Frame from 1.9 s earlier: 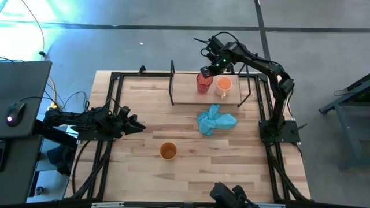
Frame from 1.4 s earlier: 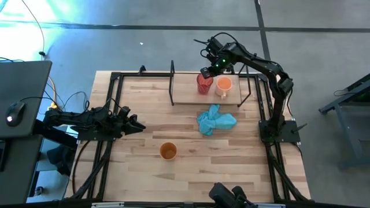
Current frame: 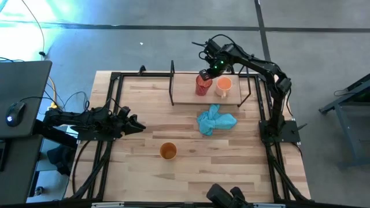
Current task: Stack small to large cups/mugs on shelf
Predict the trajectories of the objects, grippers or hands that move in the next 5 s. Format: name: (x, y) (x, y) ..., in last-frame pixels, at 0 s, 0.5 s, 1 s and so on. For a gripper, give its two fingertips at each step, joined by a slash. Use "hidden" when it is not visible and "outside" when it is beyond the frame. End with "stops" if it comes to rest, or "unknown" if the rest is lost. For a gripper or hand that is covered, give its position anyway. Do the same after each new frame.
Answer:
robot's left gripper: (145, 128)/(143, 131) (145, 128)/(143, 131) (145, 128)/(143, 131) (145, 128)/(143, 131) (145, 128)/(143, 131) (145, 128)/(143, 131) (145, 128)/(143, 131) (145, 128)/(143, 131) (145, 128)/(143, 131) (146, 131)/(144, 132) (153, 132)/(152, 136)
robot's right gripper: (210, 79)/(210, 79) (211, 78)/(211, 78) (210, 78)/(210, 78) (209, 78)/(209, 78) (209, 78)/(209, 78) (209, 78)/(209, 78) (208, 78)/(209, 78) (208, 78)/(210, 77) (208, 76)/(211, 74) (216, 77)/(218, 74) (232, 99)/(231, 94)

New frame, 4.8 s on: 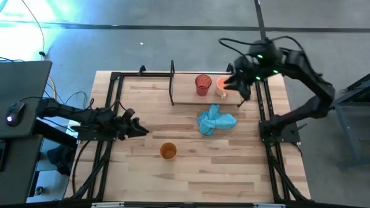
robot's left gripper: (149, 132)/(147, 134) (163, 135)/(162, 139) (169, 139)/(169, 145) (168, 134)/(169, 140) (168, 133)/(169, 139) (166, 135)/(167, 141) (165, 137)/(165, 143) (166, 140)/(167, 146) (169, 141)/(169, 144) (168, 142)/(168, 142) (169, 138)/(169, 139)
robot's right gripper: (224, 88)/(224, 84) (240, 115)/(237, 109) (252, 132)/(247, 126) (268, 133)/(262, 127) (273, 125)/(268, 119) (260, 131)/(256, 125) (253, 133)/(249, 128) (249, 133)/(246, 128) stops

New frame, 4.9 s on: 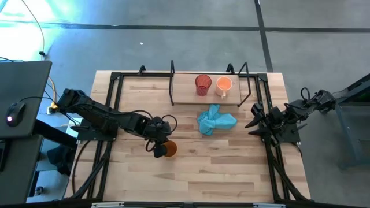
brown cup: (169, 149) (174, 135) (181, 114) (190, 103) (188, 96) (185, 88) (184, 84) stops
robot's left gripper: (168, 140)/(168, 140) (172, 126)/(172, 126) (176, 107)/(176, 107) (185, 95)/(185, 95) (182, 84)/(182, 84) (177, 76)/(177, 76) (180, 79)/(180, 79) (179, 75)/(179, 75) stops

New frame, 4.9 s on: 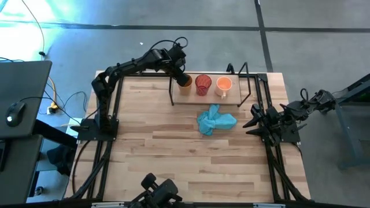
robot's left gripper: (180, 76)/(180, 76) (180, 76)/(180, 76) (180, 76)/(180, 77) (180, 76)/(180, 77) (179, 76)/(180, 76) (182, 71)/(183, 71) (179, 71)/(180, 72) (187, 63)/(188, 64) (187, 78)/(187, 80) (188, 97)/(188, 98) (191, 111)/(190, 113)
robot's right gripper: (246, 133)/(243, 128) (246, 133)/(243, 128) (246, 133)/(243, 128) (245, 133)/(243, 128) (245, 134)/(243, 129) (245, 134)/(242, 129) (246, 133)/(243, 128) (253, 117)/(252, 111) (255, 114)/(254, 109) (253, 120)/(251, 116) (246, 128)/(243, 124)

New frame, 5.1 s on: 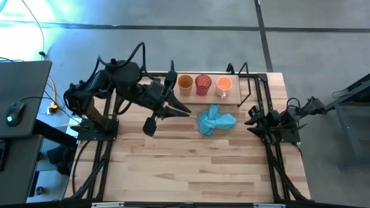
robot's left gripper: (191, 112)/(190, 115) (189, 124)/(188, 126) (198, 139)/(198, 141) (200, 141)/(199, 144) (199, 141)/(199, 144) (199, 140)/(199, 142) (199, 139)/(199, 142) (199, 140)/(198, 142) (193, 135)/(193, 137) (171, 122)/(171, 124) (149, 112)/(149, 114)
robot's right gripper: (247, 129)/(244, 124) (251, 130)/(249, 127) (249, 125)/(247, 121) (245, 123)/(244, 120) (236, 121)/(235, 118) (233, 123)/(232, 120) stops

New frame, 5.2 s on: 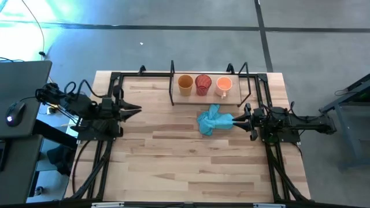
robot's left gripper: (142, 108)/(142, 110) (128, 98)/(128, 99) (115, 93)/(115, 95) (110, 103)/(110, 105) (123, 117)/(122, 119) (131, 127)/(131, 128) (131, 134)/(130, 136) (131, 136)/(130, 138) (125, 138)/(125, 139) (128, 133)/(128, 133) (138, 129)/(137, 130)

